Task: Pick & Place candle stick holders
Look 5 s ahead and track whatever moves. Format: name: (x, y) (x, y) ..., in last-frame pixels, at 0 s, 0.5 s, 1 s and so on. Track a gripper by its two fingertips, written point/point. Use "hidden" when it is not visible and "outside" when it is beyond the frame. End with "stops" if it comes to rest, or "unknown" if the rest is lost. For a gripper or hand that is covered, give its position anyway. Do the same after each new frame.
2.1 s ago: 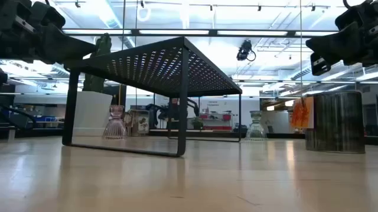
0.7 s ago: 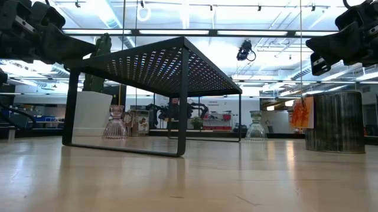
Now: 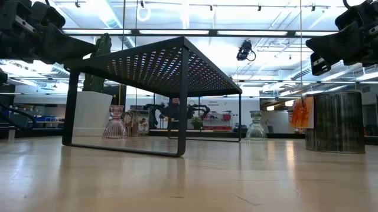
robot's left gripper: (94, 50)/(93, 49) (94, 50)/(93, 49) (94, 50)/(93, 49) (94, 50)/(93, 49) (94, 50)/(93, 49) (94, 50)/(93, 49) (94, 50)/(93, 49) (94, 50)/(93, 49) (94, 50)/(93, 49) (92, 22)/(91, 20) outside

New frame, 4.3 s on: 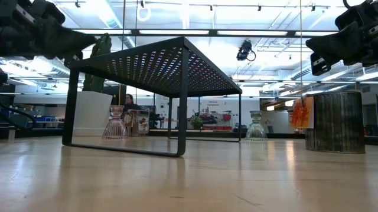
robot's left gripper: (94, 42)/(93, 41) outside outside outside outside outside outside outside outside outside outside

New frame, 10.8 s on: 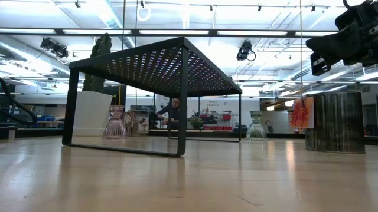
ribbed metal tin candle holder with tag: hidden hidden hidden hidden hidden hidden hidden hidden (13, 1) (61, 6) (104, 19)
robot's left gripper: outside outside outside outside outside outside outside outside outside outside (125, 25)/(101, 5)

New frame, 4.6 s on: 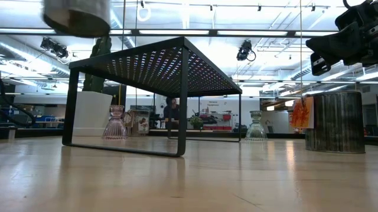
ribbed metal tin candle holder with tag: (77, 7) (111, 21) (124, 30) (124, 35) (126, 35) stops
robot's left gripper: (101, 4)/outside (128, 29)/(108, 11) (133, 36)/(118, 20) (126, 48)/(112, 34) (135, 45)/(120, 28) (135, 45)/(120, 28) (136, 45)/(119, 28) (136, 45)/(119, 27) (136, 45)/(119, 27) (136, 45)/(118, 27) (138, 33)/(121, 12)

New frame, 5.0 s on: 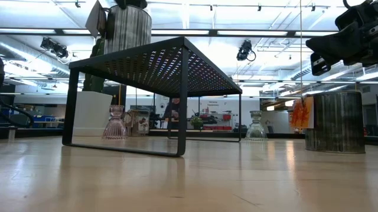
robot's left gripper: (138, 33)/(121, 12) (134, 15)/outside (133, 15)/outside (135, 17)/(127, 6) (129, 27)/(125, 19) (116, 49)/(113, 48) (108, 74)/(115, 76) (109, 89)/(120, 90) (111, 95)/(123, 96) (110, 106)/(123, 107) (110, 112)/(123, 114)

